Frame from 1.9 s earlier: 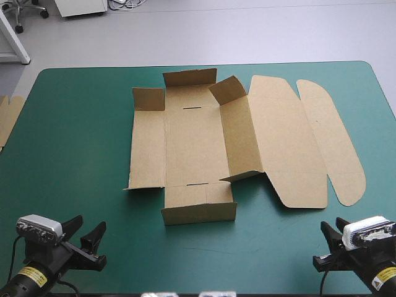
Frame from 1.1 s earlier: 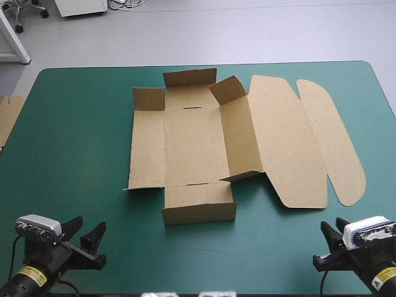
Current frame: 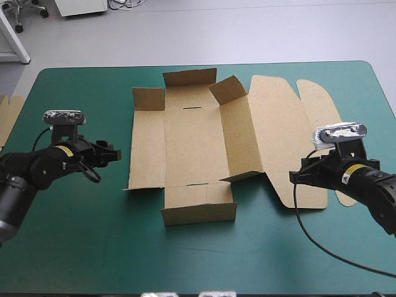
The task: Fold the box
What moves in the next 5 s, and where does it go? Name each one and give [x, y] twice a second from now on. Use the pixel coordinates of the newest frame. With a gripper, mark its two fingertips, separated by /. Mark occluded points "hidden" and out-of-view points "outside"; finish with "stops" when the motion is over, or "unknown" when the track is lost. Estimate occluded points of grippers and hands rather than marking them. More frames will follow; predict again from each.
brown cardboard box: [240, 144] [240, 144] [240, 144] [241, 144] [243, 144] [244, 144] [244, 144] [246, 144] [246, 160] [228, 164] [207, 184]
left gripper: [112, 146]/[114, 153] [114, 141]/[111, 146] [122, 143]/[115, 148] [139, 151]/[129, 158] [150, 152]/[139, 161] [154, 149]/[142, 159] [156, 153]/[150, 158] [159, 149]/[155, 152] [157, 147]/[154, 150] [142, 112]/[140, 113] [155, 108]/[152, 108]
right gripper: [303, 160]/[312, 158] [307, 130]/[312, 129] [312, 121]/[315, 121] [313, 123]/[315, 124] [313, 123]/[316, 124] [313, 123]/[316, 124] [314, 124]/[316, 125] [314, 124]/[316, 125] [314, 124]/[316, 126] [314, 128]/[317, 129] [314, 132]/[316, 133]

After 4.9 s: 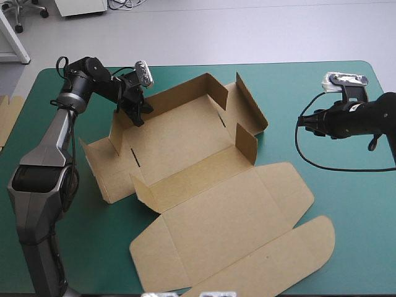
brown cardboard box: [208, 184] [204, 187] [212, 193] [218, 199] [218, 200] [200, 196] [197, 197] [197, 200] stops
left gripper: [152, 110]/[149, 110] [169, 95]/[167, 94] [180, 105]/[178, 103] [184, 117]/[183, 114] [181, 125]/[181, 120] [187, 116]/[187, 111] [185, 120]/[184, 115] [180, 127]/[180, 121] [176, 133]/[175, 128] [176, 134]/[175, 128] [179, 135]/[180, 123]
right gripper: [314, 131]/[316, 132] [316, 134]/[318, 135] [328, 135]/[331, 136] [337, 137]/[340, 138] [336, 137]/[338, 139] [334, 137]/[336, 139] [324, 128]/[327, 129] [313, 116]/[315, 117] [301, 104]/[304, 105] [285, 113]/[288, 114] [284, 113]/[287, 114]

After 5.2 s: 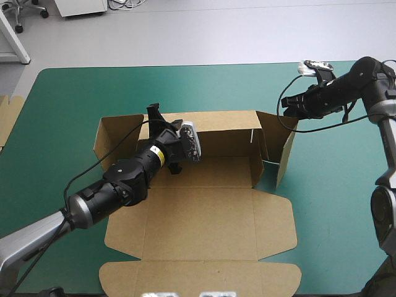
right gripper: [284, 113]/[286, 114] [282, 118]/[285, 120] [282, 122]/[284, 123] [278, 128]/[280, 130] [274, 132]/[276, 134] [271, 135]/[273, 137] [271, 141]/[272, 143] [278, 135]/[279, 139] [291, 123]/[292, 125] [299, 105]/[300, 107] [294, 95]/[296, 96]

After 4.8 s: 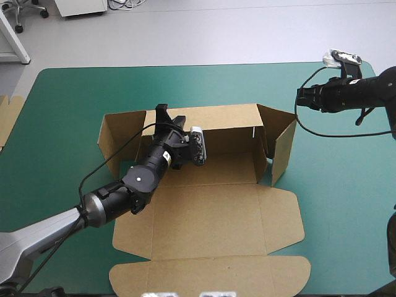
brown cardboard box: [203, 197] [203, 197] [203, 197] [202, 197] [202, 198] [201, 198] [198, 199] [194, 200] [198, 198] [200, 196] [201, 196]
right gripper: [297, 100]/[299, 102] [290, 88]/[292, 89] [282, 104]/[285, 106] [275, 121]/[277, 123] [267, 140]/[269, 143] [262, 146]/[263, 149] [260, 152]/[264, 149] [257, 157]/[266, 148] [255, 148]/[268, 136] [251, 144]/[265, 135] [246, 142]/[260, 135]

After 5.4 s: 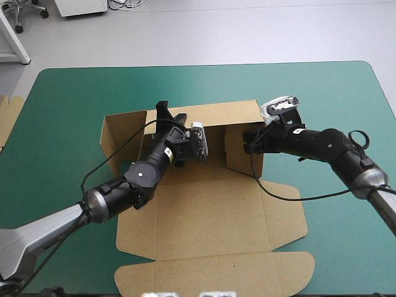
brown cardboard box: [203, 196] [203, 193] [202, 190] [202, 187] [202, 188] [202, 190] [203, 193] [203, 195] [203, 195] [211, 195] [220, 190]
left gripper: [183, 130]/[185, 114] [184, 126]/[186, 110] [185, 122]/[187, 106] [188, 119]/[190, 103] [192, 114]/[195, 98] [171, 88]/[173, 70] [150, 61]/[151, 43] [112, 48]/[112, 31] [17, 80]/[19, 73] [37, 135]/[34, 130] [48, 148]/[44, 144]
right gripper: [243, 135]/[258, 131] [243, 135]/[256, 132] [244, 135]/[254, 132] [244, 135]/[252, 132] [242, 134]/[249, 133] [242, 135]/[248, 133] [242, 136]/[248, 134] [241, 136]/[247, 134] [242, 137]/[248, 135] [254, 134]/[260, 132] [266, 122]/[271, 121]

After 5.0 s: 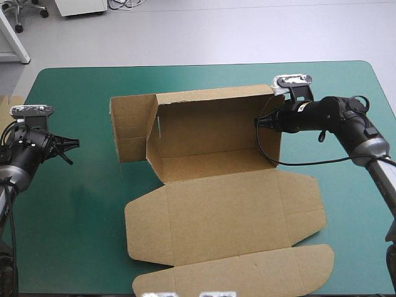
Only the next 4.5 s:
brown cardboard box: [218, 190] [228, 190] [227, 189] [227, 186] [228, 181] stops
left gripper: [47, 147]/[43, 144] [53, 153]/[49, 150] [54, 157]/[51, 154] [55, 158]/[52, 155] stops
right gripper: [265, 123]/[270, 122] [270, 117]/[275, 116] [265, 119]/[274, 118] [265, 111]/[279, 110] [275, 92]/[285, 94] [276, 126]/[283, 127] [267, 131]/[272, 131] [258, 128]/[263, 127] [255, 125]/[259, 124] [257, 123]/[262, 123]

